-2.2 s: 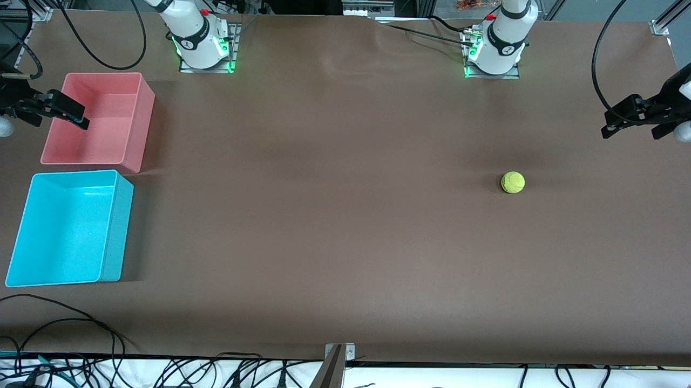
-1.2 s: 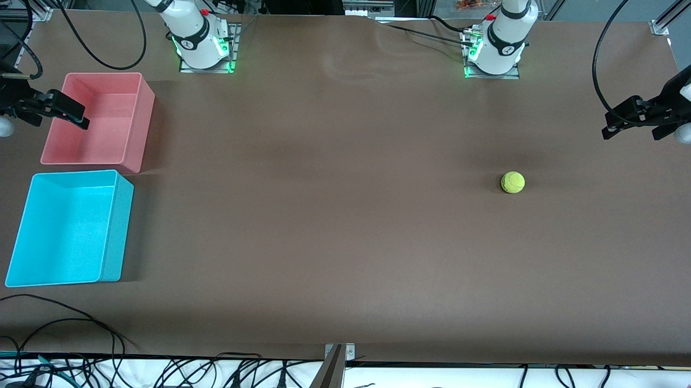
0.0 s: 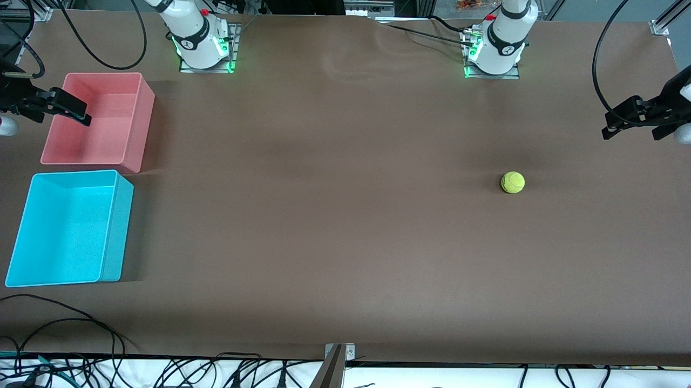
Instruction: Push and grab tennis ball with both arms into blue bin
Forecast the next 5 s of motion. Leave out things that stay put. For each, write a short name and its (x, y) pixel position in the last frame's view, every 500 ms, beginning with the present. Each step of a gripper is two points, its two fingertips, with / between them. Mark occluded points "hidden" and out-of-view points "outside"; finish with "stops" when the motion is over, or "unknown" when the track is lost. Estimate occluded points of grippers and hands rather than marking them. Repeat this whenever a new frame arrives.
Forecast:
robot's left gripper: (606, 135)/(652, 136) (605, 135)/(651, 136) (605, 135)/(651, 136) (603, 135)/(649, 136) (602, 134)/(649, 136) (598, 135)/(643, 136) (594, 149)/(637, 149) (587, 171)/(627, 171) (568, 179)/(604, 179) (545, 183)/(572, 183) (548, 181)/(552, 181)

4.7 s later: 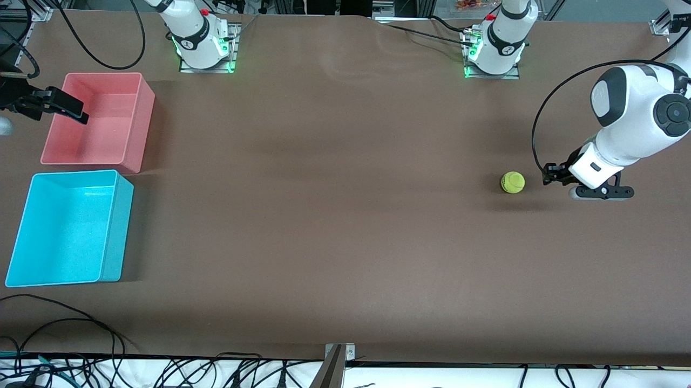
yellow tennis ball: (513, 182) (513, 182) (513, 182) (513, 182) (513, 182) (513, 182) (489, 184) (450, 188) (394, 192) (307, 197) (219, 201)
robot's left gripper: (545, 182)/(563, 182) (549, 181)/(549, 181) (546, 178)/(546, 178) (544, 182)/(545, 182) (543, 191)/(543, 191) (536, 190)/(536, 190) (531, 185)/(531, 185) (499, 184)/(499, 185) (454, 182)/(454, 182) (460, 184)/(460, 184) (460, 184)/(460, 184)

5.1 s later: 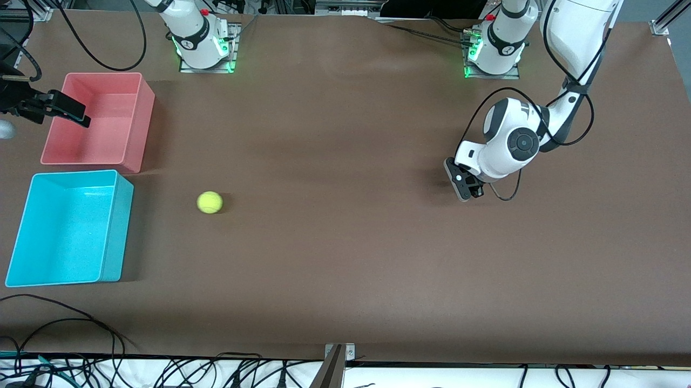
yellow tennis ball: (209, 202) (193, 199) (176, 197) (168, 195) (171, 193) (172, 193) (172, 193) (150, 188) (112, 180) (77, 174) (82, 191)
robot's left gripper: (460, 184)/(460, 184) (460, 184)/(461, 185) (465, 185)/(467, 189) (496, 184)/(513, 205) (545, 172)/(575, 196) (580, 136)/(620, 153) (589, 103)/(635, 110) (600, 116)/(646, 116) (595, 116)/(642, 117) (598, 117)/(644, 117) (604, 119)/(649, 118)
robot's right gripper: (44, 120)/(86, 123) (45, 121)/(88, 124) (52, 125)/(95, 128) (93, 156)/(129, 159) (125, 174)/(156, 176) (146, 183)/(174, 185) (157, 194)/(183, 196) (161, 196)/(180, 197) (122, 184)/(144, 186) (68, 174)/(87, 176) (76, 193)/(93, 195)

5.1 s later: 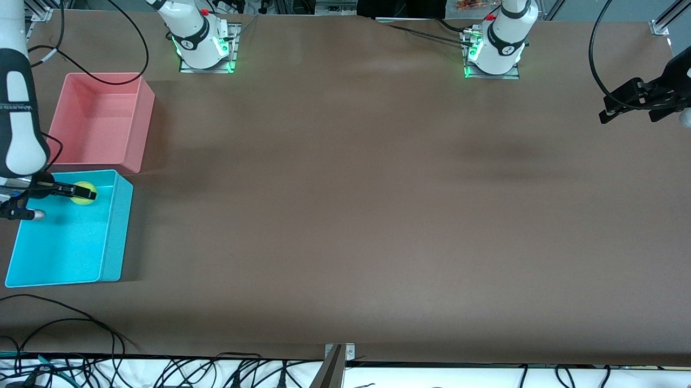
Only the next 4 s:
yellow tennis ball: (83, 193) (92, 195) (99, 193) stops
robot's right gripper: (77, 195)/(94, 196) (85, 197)/(102, 198) (77, 197)/(102, 199) (44, 194)/(72, 196) (11, 181)/(48, 183) (28, 161)/(67, 163) (38, 129)/(81, 129) (41, 123)/(84, 124) (48, 118)/(92, 118)

